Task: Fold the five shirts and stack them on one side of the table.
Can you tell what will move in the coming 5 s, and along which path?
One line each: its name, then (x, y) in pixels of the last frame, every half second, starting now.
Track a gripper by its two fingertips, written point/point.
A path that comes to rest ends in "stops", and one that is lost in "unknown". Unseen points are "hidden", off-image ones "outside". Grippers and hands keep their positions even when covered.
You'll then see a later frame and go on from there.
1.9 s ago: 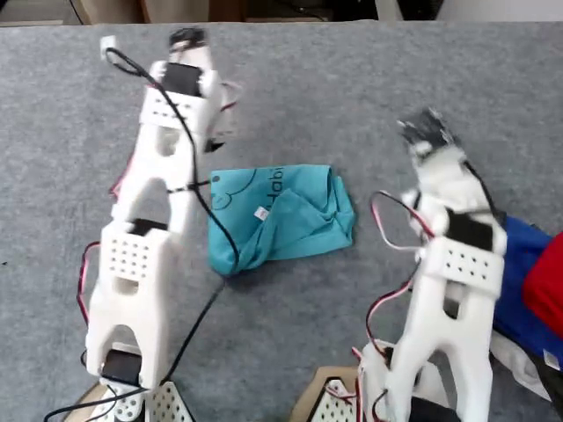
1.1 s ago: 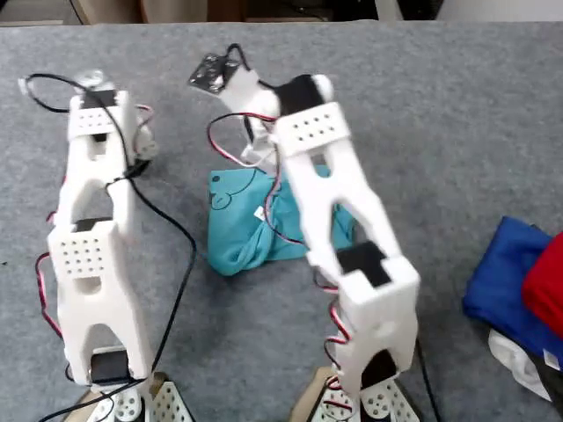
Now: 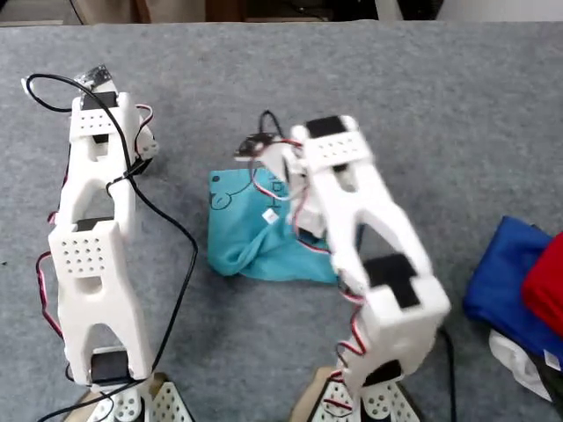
left gripper: (131, 176)/(122, 174) (137, 179)/(128, 178) (137, 179)/(128, 178) (137, 179)/(128, 178) (137, 179)/(128, 178) (167, 183)/(157, 181) (192, 187)/(182, 185) stops
right gripper: (317, 244)/(325, 240) (318, 206)/(327, 201) (302, 215)/(311, 211) (296, 229)/(305, 225) (330, 245)/(339, 242) (341, 215)/(350, 211) (336, 184)/(349, 179) (334, 173)/(347, 168) (330, 173)/(346, 166) (324, 179)/(345, 171) (327, 176)/(352, 168)

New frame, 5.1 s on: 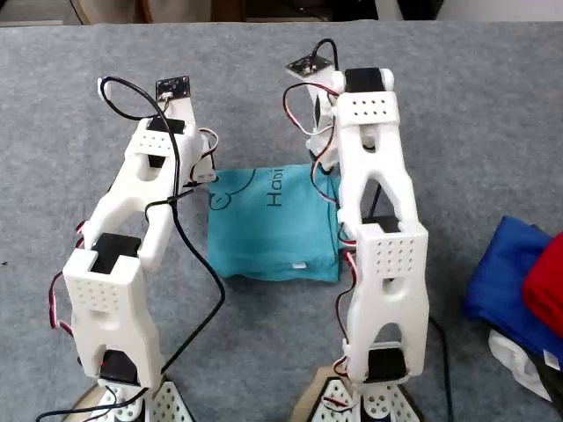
teal printed shirt: (277, 223) (279, 218) (281, 213) (284, 209) stops
left gripper: (195, 188)/(186, 186) (195, 188)/(186, 186) (195, 188)/(186, 186) (198, 189)/(188, 187) (210, 191)/(201, 189) (223, 194)/(213, 192) (230, 195)/(221, 193) (230, 195)/(221, 193) (230, 195)/(221, 193) (226, 188)/(212, 190) (221, 187)/(191, 192)
right gripper: (328, 174)/(354, 167) (327, 168)/(351, 161) (326, 163)/(349, 154) (327, 161)/(348, 152) (335, 177)/(354, 166) (342, 193)/(360, 180) (349, 198)/(369, 185) (338, 201)/(358, 190) (331, 205)/(347, 197) stops

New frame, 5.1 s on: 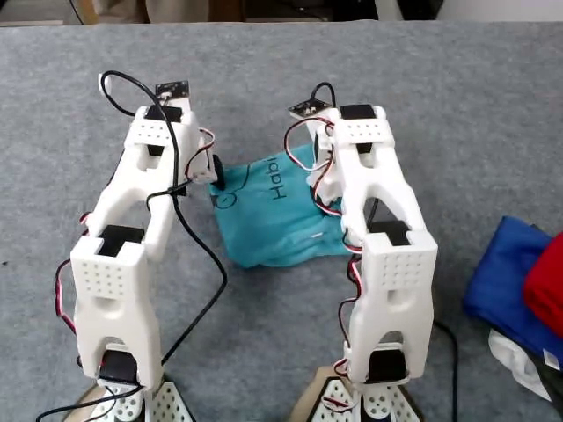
teal printed shirt: (285, 207) (288, 207) (316, 193) (344, 179) (454, 202) (531, 251) (556, 278) hidden hidden hidden (547, 322)
left gripper: (221, 187)/(186, 193) (238, 195)/(204, 204) (264, 175)/(241, 181) (289, 155)/(278, 158) (399, 177)/(390, 179) (490, 217)/(482, 219) (513, 241)/(503, 242) (456, 204)/(442, 206) (399, 167)/(381, 170) (303, 121)/(281, 125) (141, 114)/(122, 118)
right gripper: (335, 204)/(344, 199) (335, 204)/(344, 199) (370, 193)/(379, 188) (405, 182)/(414, 178) (501, 200)/(510, 199) outside outside outside outside (508, 239)/(527, 232) (397, 202)/(422, 197)

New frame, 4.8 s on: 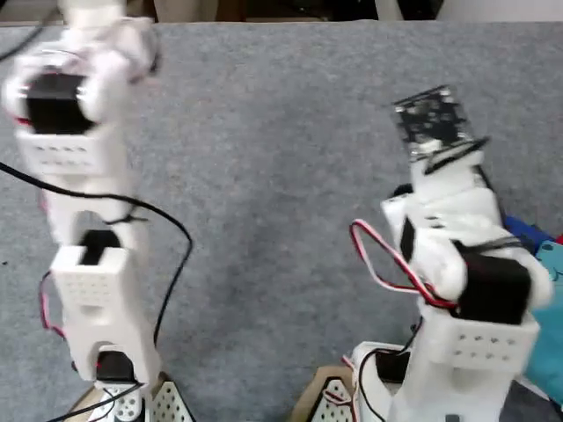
left gripper: (150, 74)/(128, 79) (128, 173)/(111, 175) (137, 227)/(121, 223) (125, 251)/(114, 249) (115, 266)/(106, 264) stops
right gripper: (401, 192)/(428, 188) (392, 218)/(414, 211) (371, 244)/(391, 239) (358, 270)/(372, 265) (349, 288)/(360, 284) stops

